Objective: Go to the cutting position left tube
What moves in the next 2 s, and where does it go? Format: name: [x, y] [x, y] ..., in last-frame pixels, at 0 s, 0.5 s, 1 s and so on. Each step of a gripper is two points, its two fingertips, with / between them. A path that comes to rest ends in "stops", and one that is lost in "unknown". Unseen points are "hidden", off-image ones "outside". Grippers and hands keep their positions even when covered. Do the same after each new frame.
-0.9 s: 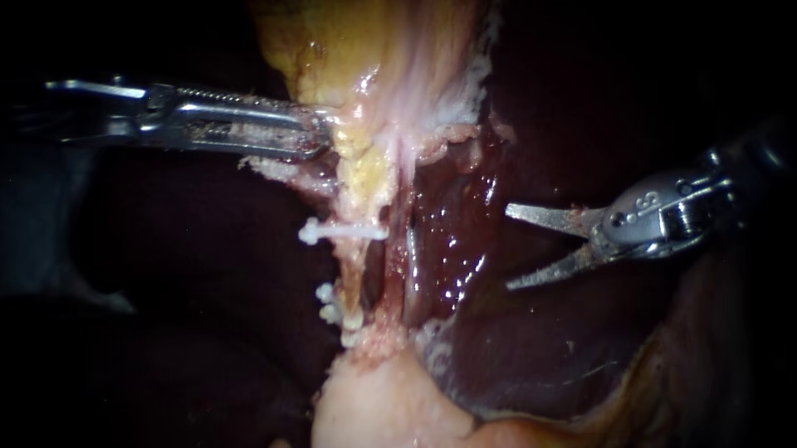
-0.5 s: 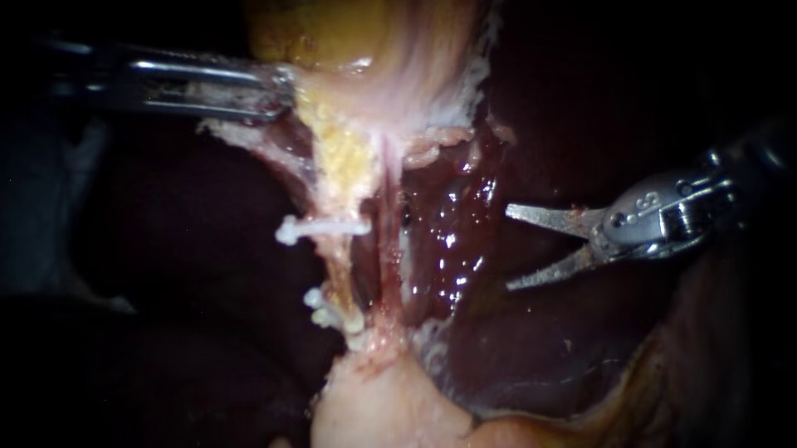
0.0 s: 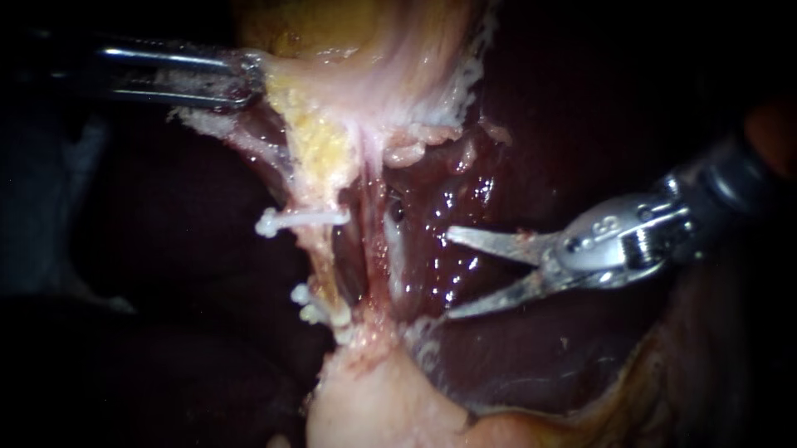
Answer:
duct with white clips: [320, 236] [321, 238] [322, 239] [319, 241] [309, 254]
right gripper: [447, 233]/[446, 315] [357, 259]/[346, 337] [339, 244]/[319, 312] [283, 241]/[269, 305] [234, 259]/[226, 329]

